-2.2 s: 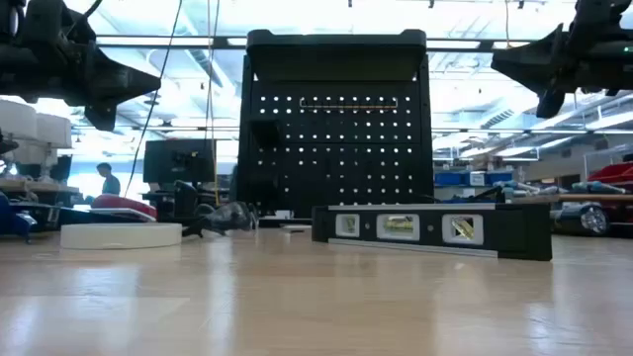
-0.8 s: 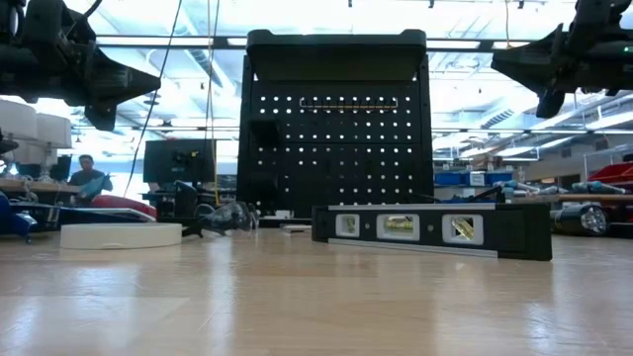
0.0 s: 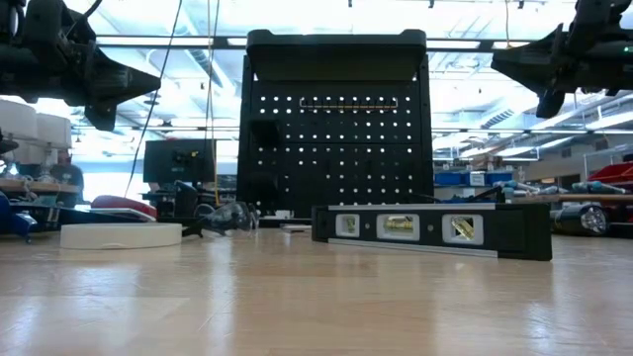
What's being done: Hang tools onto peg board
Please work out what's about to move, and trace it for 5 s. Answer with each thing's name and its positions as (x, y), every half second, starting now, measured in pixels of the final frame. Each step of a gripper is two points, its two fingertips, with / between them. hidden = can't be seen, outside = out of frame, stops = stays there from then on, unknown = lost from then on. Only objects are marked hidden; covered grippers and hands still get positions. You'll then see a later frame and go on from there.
robot's left gripper: (160, 85)/(160, 83) (160, 85)/(160, 83) (160, 85)/(160, 83) (160, 85)/(160, 83) (160, 85)/(160, 83) (160, 85)/(160, 83) (160, 81)/(160, 79) (161, 71)/(161, 70) (161, 69)/(161, 68) (161, 68)/(161, 67) (175, 59)/(175, 59)
robot's right gripper: (494, 49)/(493, 56) (494, 49)/(493, 56) (494, 49)/(493, 56) (494, 49)/(493, 56) (494, 49)/(493, 56) (494, 49)/(493, 56) (494, 47)/(493, 55) (493, 56)/(491, 64) (493, 51)/(492, 59) (493, 46)/(492, 55) (481, 55)/(481, 62)

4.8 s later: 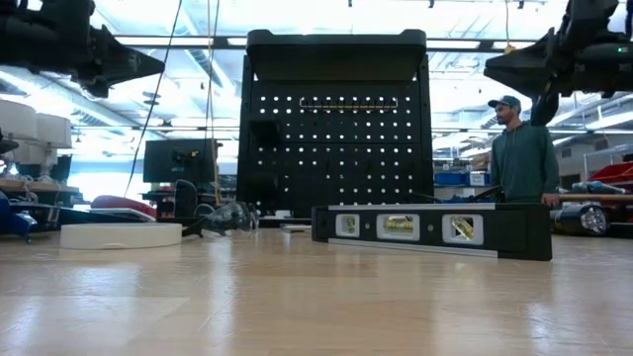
dark-framed safety glasses: (222, 219) (222, 219) (222, 219) (222, 219) (222, 219) (222, 219) (217, 218) (240, 176) (274, 69) (284, 6) hidden
robot's left gripper: (166, 67)/(166, 66) (201, 58)/(202, 57) (247, 102)/(247, 101) (232, 150)/(235, 148) (213, 189)/(216, 186) (202, 228)/(205, 233) (204, 234)/(205, 235) (216, 205)/(216, 205) (270, 71)/(270, 71) outside outside
robot's right gripper: (486, 56)/(485, 63) (467, 53)/(467, 59) (436, 39)/(437, 45) (432, 59)/(435, 63) (419, 65)/(422, 67) (407, 72)/(410, 74) stops

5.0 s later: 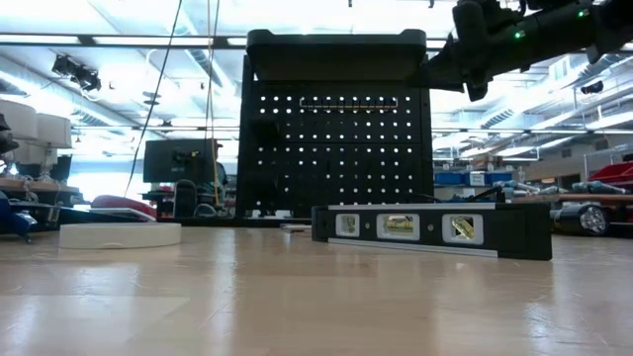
dark-framed safety glasses: hidden hidden hidden hidden hidden (282, 22) (279, 21) (275, 23) (274, 30) (273, 36) hidden
robot's left gripper: outside outside outside outside (292, 4)/(293, 3) (290, 25)/(290, 24) (283, 20)/(283, 19) (279, 30)/(279, 30) stops

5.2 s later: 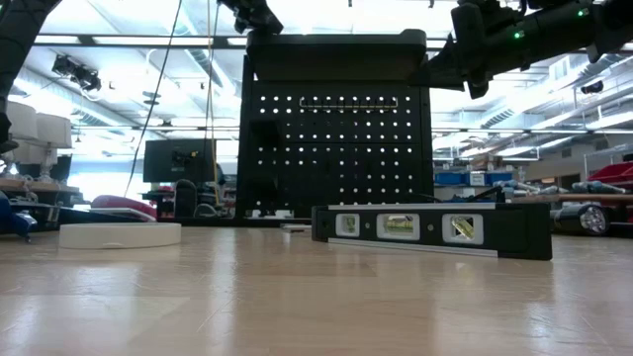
clear safety glasses with black arms: (459, 210) (459, 210) (459, 210) (459, 210) (459, 210) (459, 210) (461, 210) (464, 210) (471, 210) (479, 210) (479, 210)
robot's left gripper: (280, 32)/(282, 28) (284, 24)/(286, 22) outside outside outside (278, 40)/(280, 35) (270, 62)/(271, 57) stops
robot's right gripper: (406, 73)/(408, 75) (406, 73)/(408, 75) (404, 63)/(406, 65) (419, 99)/(420, 101) (446, 122)/(447, 126) (417, 162)/(421, 163) (417, 201)/(422, 198) (425, 208)/(424, 206) (469, 222)/(462, 220) (492, 190)/(468, 185) (423, 151)/(425, 151)

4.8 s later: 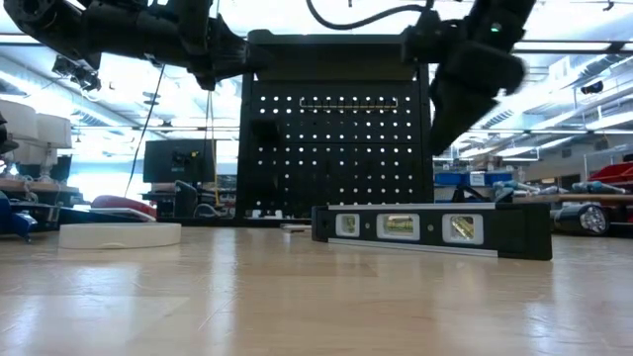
clear safety glasses with black arms: (479, 210) (479, 210) (485, 210) (497, 210) (497, 210) (497, 210) (497, 209) (497, 206) (497, 203) (463, 147) (418, 41)
robot's left gripper: (270, 61)/(271, 56) (270, 60)/(271, 55) (270, 60)/(271, 55) (270, 61)/(271, 57) (268, 71)/(269, 68) (268, 71)/(269, 68) (267, 77)/(268, 74) (266, 81)/(268, 78) (266, 81)/(268, 78) (267, 78)/(268, 75) (271, 68)/(272, 63)
robot's right gripper: (432, 146)/(430, 145) (437, 173)/(438, 169) (500, 188)/(489, 186) (536, 150)/(517, 149) (559, 164)/(527, 158) (553, 180)/(517, 172) (547, 203)/(517, 194) (565, 215)/(535, 208) (574, 226)/(572, 226) (509, 152)/(508, 152) (407, 38)/(407, 39)

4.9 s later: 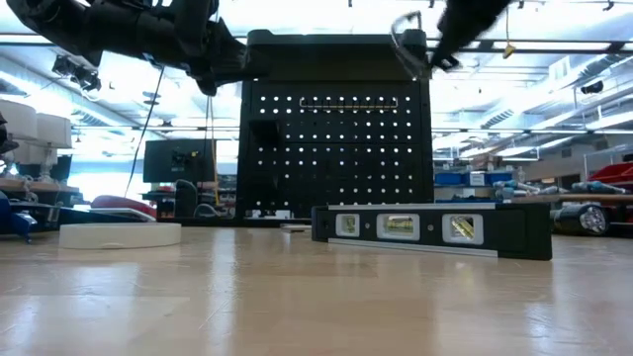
clear safety glasses with black arms: (422, 47) (403, 13) hidden hidden hidden (429, 133) (452, 178) (466, 206) hidden hidden hidden
robot's left gripper: (271, 69)/(272, 64) (269, 78)/(270, 74) (270, 76)/(271, 72) (269, 81)/(269, 78) (267, 84)/(268, 81) (265, 84)/(267, 81) (264, 81)/(266, 78) (262, 86)/(263, 83) (261, 89)/(262, 86) stops
robot's right gripper: (424, 56)/(424, 57) (393, 9)/(393, 10) outside outside (402, 24)/(401, 25) (446, 145)/(446, 147) (472, 193)/(474, 203) (468, 161)/(471, 175) (502, 204)/(498, 203) (499, 237)/(497, 231) (515, 231)/(514, 230)

